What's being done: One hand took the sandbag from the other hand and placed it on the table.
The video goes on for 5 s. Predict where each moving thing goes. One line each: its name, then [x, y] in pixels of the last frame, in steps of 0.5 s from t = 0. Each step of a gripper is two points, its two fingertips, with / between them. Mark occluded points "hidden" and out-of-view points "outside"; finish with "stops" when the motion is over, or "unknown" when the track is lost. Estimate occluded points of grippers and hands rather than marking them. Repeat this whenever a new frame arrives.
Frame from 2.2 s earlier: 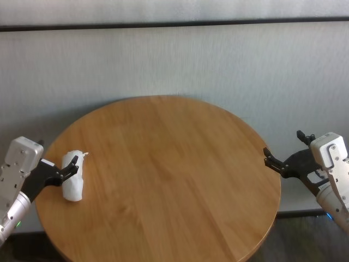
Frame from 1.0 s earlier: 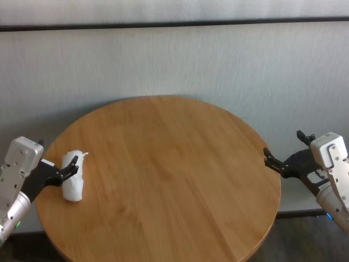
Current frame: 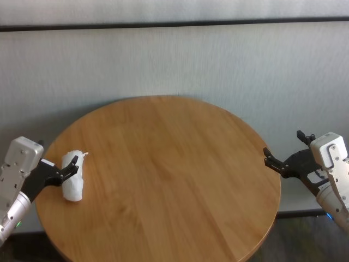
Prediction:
robot's left gripper: [41, 136]/[74, 152] [41, 136]/[74, 152] [43, 138]/[75, 153] [46, 143]/[77, 158] [47, 152]/[78, 163] [51, 164]/[82, 171] [52, 172]/[83, 177] [53, 173]/[84, 178] [56, 175]/[87, 180] stops

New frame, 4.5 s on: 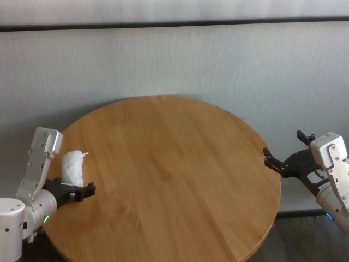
robot's left gripper: [57, 176]/[88, 182] [56, 177]/[87, 182] [56, 177]/[87, 182] [55, 177]/[86, 182] [52, 177]/[83, 182] [50, 176]/[80, 182] [50, 177]/[80, 182] [54, 177]/[77, 181] [57, 177]/[74, 180] stops

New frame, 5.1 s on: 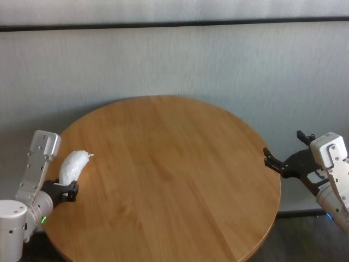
white sandbag: [71, 174] [71, 174] [73, 172] [78, 168] [83, 159] [89, 147] [103, 139] [116, 135] [129, 131] [152, 130] [166, 131]
robot's left gripper: [59, 177]/[71, 180] [59, 178]/[71, 180] [60, 177]/[72, 179] [65, 172]/[76, 174] [69, 164]/[81, 167] [76, 153]/[88, 156] [88, 144]/[100, 149] [101, 140]/[113, 146] [116, 135]/[127, 142] [135, 133]/[146, 141] [151, 133]/[161, 144]

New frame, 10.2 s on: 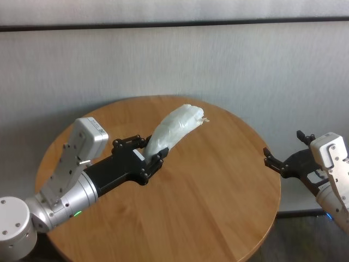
robot's right gripper: [263, 150]/[294, 134] [265, 148]/[295, 133] [267, 145]/[298, 130] [265, 146]/[295, 132] [259, 148]/[287, 138] [252, 146]/[276, 140] [245, 142]/[268, 137] [234, 135]/[255, 130] [220, 135]/[239, 131] [200, 143]/[218, 138] [190, 143]/[207, 140]

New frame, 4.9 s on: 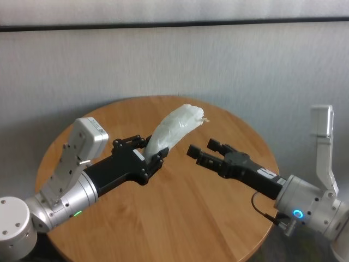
robot's right gripper: [190, 144]/[208, 141] [188, 136]/[203, 137] [181, 130]/[195, 134] [176, 124]/[190, 130] [172, 118]/[186, 126] [170, 117]/[183, 125] [170, 118]/[182, 125] [172, 118]/[181, 124] stops

